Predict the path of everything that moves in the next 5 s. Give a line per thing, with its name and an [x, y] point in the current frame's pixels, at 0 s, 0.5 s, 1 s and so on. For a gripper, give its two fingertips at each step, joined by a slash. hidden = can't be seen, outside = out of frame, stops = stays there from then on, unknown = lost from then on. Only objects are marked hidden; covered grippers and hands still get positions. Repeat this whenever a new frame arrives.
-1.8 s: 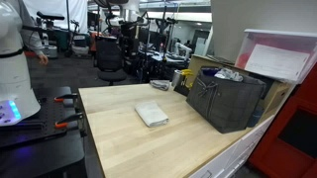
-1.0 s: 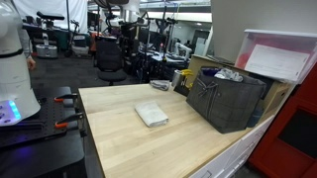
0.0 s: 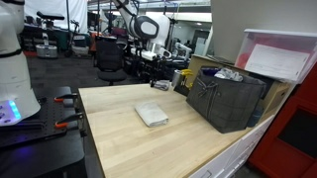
light grey cloth: [152, 114] [152, 114] [152, 114] [152, 114] [152, 114] [151, 115] [150, 113] [147, 107] [145, 102] [146, 106] [147, 110]
gripper: [152, 87]/[141, 81] [157, 100]/[148, 95] [160, 109]/[157, 107] [157, 108]/[157, 107] [152, 114]/[152, 114] [152, 114]/[152, 114] [151, 112]/[151, 112] [146, 104]/[146, 104] [145, 101]/[145, 101] [146, 104]/[146, 104] [149, 111]/[149, 111]

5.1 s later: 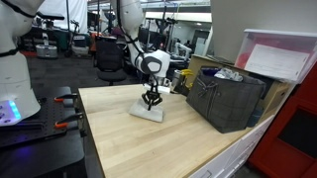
gripper: [149, 110]/[149, 110] [143, 100]/[143, 100] [150, 100]/[150, 100] [153, 105]/[149, 103] [152, 105]/[142, 100] [150, 113]/[140, 106] [149, 116]/[139, 108] [150, 112]/[138, 107] [150, 109]/[138, 106] [152, 99]/[139, 97] [148, 99]/[134, 98]

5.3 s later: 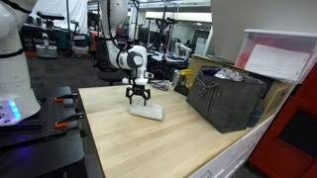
gripper: [145, 105]/[132, 104] [141, 110]/[131, 108] [142, 110]/[138, 110] [141, 104]/[138, 104] [139, 107]/[136, 107] [142, 108]/[135, 108] [141, 98]/[128, 94] [145, 94]/[133, 90] [149, 100]/[139, 96] [149, 104]/[139, 100] [146, 99]/[138, 97]

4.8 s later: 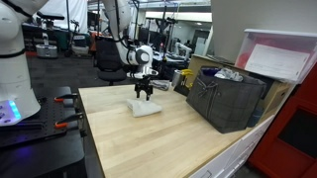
gripper: [148, 100]/[139, 98] [146, 100]/[137, 100] [144, 102]/[139, 103] [142, 102]/[141, 103] [146, 94]/[145, 94] [150, 96]/[149, 96] [148, 95]/[146, 94] [145, 93]/[145, 93] [144, 94]/[139, 91] [142, 95]/[134, 92] [143, 101]/[137, 99]

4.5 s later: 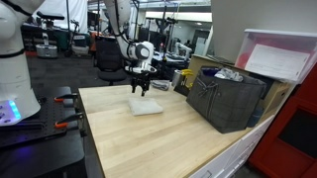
light grey cloth: [146, 107] [146, 107] [146, 107] [146, 106] [150, 107] [151, 114] [153, 118] stops
gripper: [143, 96]/[134, 93] [143, 101]/[137, 99] [142, 100]/[142, 100] [150, 98]/[149, 98] [163, 105]/[162, 104] [174, 102]/[167, 103] [163, 95]/[157, 95] [159, 99]/[159, 97] [163, 108]/[165, 105] [162, 113]/[164, 111] [160, 113]/[161, 112]

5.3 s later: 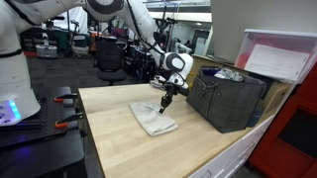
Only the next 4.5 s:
light grey cloth: [153, 118] [152, 118] [152, 118] [151, 119] [150, 120] [150, 120] [147, 122] [141, 125] stops
gripper: [161, 113]/[161, 113] [159, 104]/[159, 104] [144, 100]/[144, 100] [134, 107]/[135, 107] [134, 110]/[134, 110] [131, 110]/[131, 110] [121, 117]/[121, 117] [117, 120]/[118, 119] [128, 110]/[132, 108] [148, 98]/[145, 94]

